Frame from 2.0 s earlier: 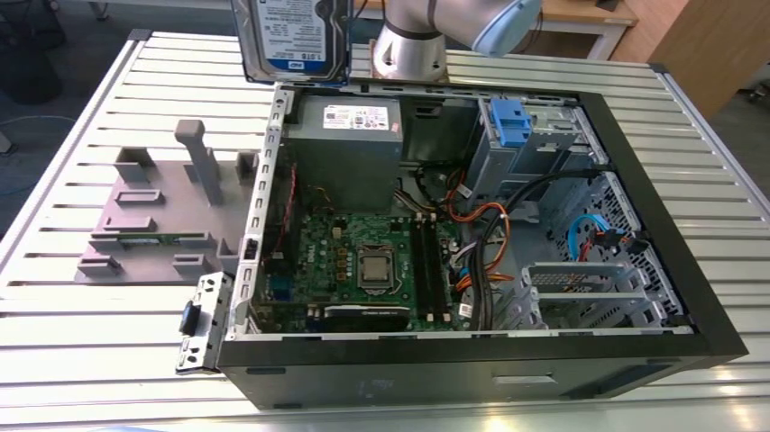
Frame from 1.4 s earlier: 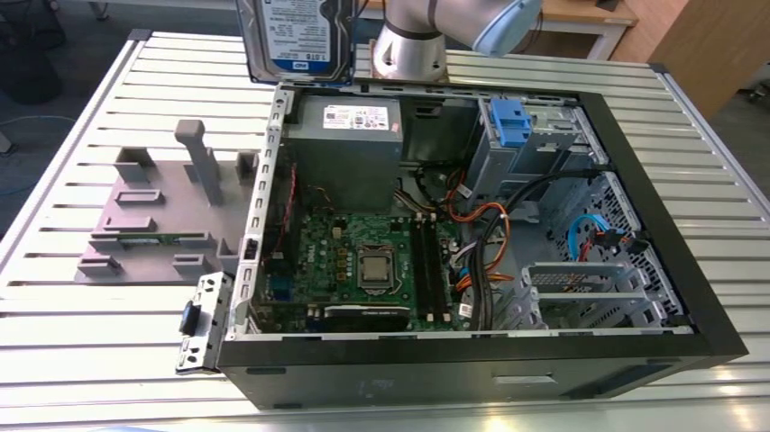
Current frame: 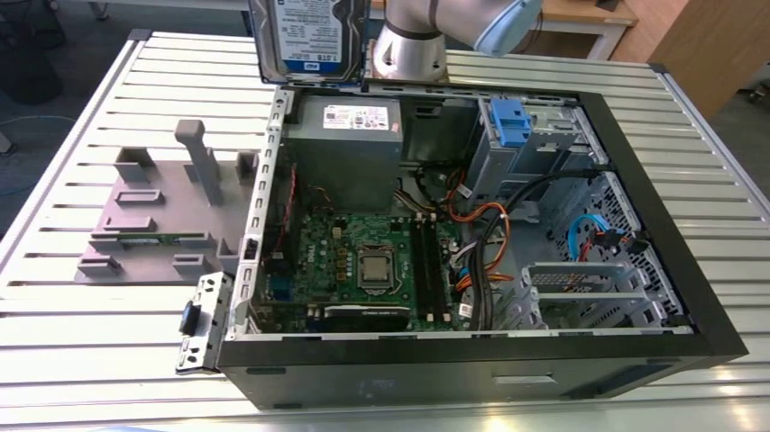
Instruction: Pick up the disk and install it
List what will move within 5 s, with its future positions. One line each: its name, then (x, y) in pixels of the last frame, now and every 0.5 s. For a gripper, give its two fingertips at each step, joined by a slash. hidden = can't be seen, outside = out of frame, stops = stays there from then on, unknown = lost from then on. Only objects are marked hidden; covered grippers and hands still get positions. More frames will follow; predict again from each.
hard disk in blue caddy: (308, 29) (312, 29) (316, 29) (320, 29) (324, 29) (329, 30) (333, 30) (337, 30) (340, 30) (344, 30) (347, 30)

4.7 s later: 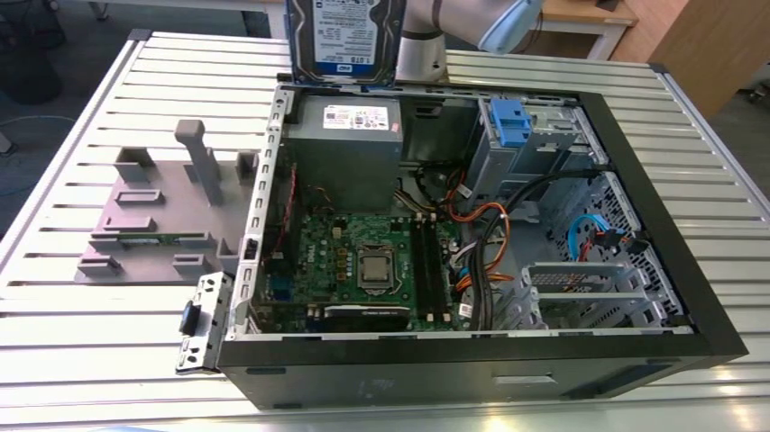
hard disk in blue caddy: (345, 30) (349, 30) (353, 31) (356, 31) (360, 31) (363, 31) (366, 31) (370, 31) (375, 32) (378, 32) (382, 32)

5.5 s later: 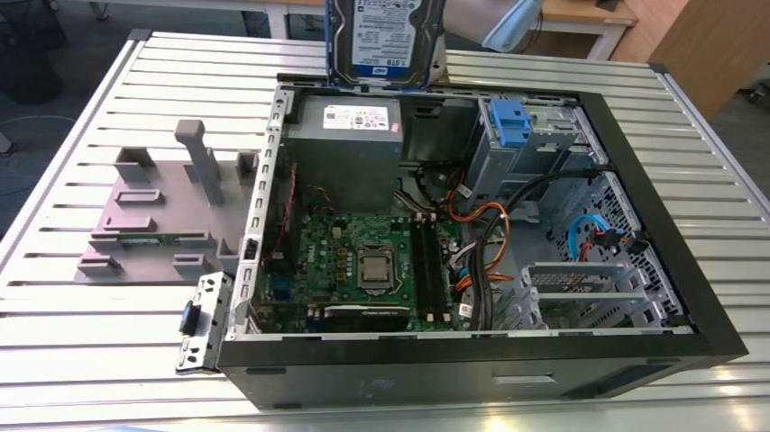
hard disk in blue caddy: (385, 32) (390, 32) (394, 33) (397, 33) (400, 34) (404, 34) (407, 34) (410, 34) (413, 34) (417, 34) (420, 35)

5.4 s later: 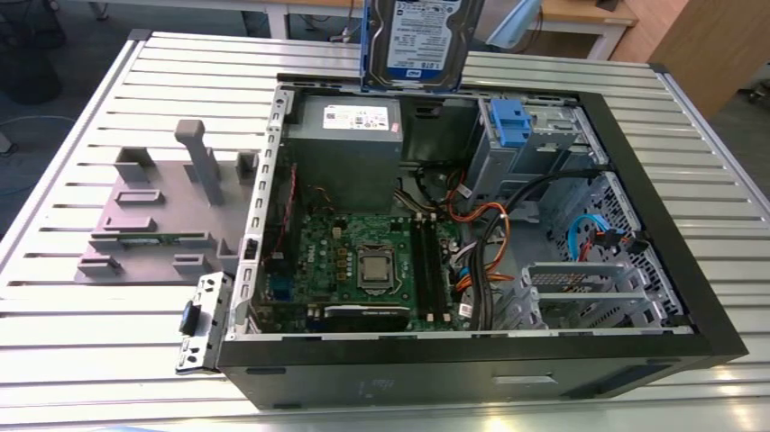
hard disk in blue caddy: (422, 35) (426, 35) (429, 35) (433, 35) (436, 35) (439, 35) (442, 36) (445, 36) (449, 36) (453, 36) (456, 36)
gripper: outside outside outside outside outside outside outside outside outside outside/(439, 0) outside/(441, 0)

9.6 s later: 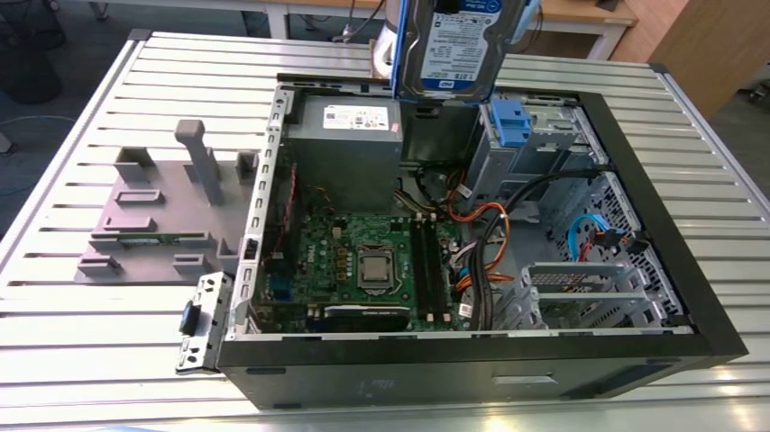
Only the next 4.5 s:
hard disk in blue caddy: (458, 43) (460, 45) (460, 47) (460, 48) (461, 50) (461, 52) (462, 54) stops
gripper: outside/(443, 9) outside/(443, 10) outside/(444, 12) outside/(444, 13) outside/(445, 15) outside/(445, 18) (442, 2)/(446, 21) stops

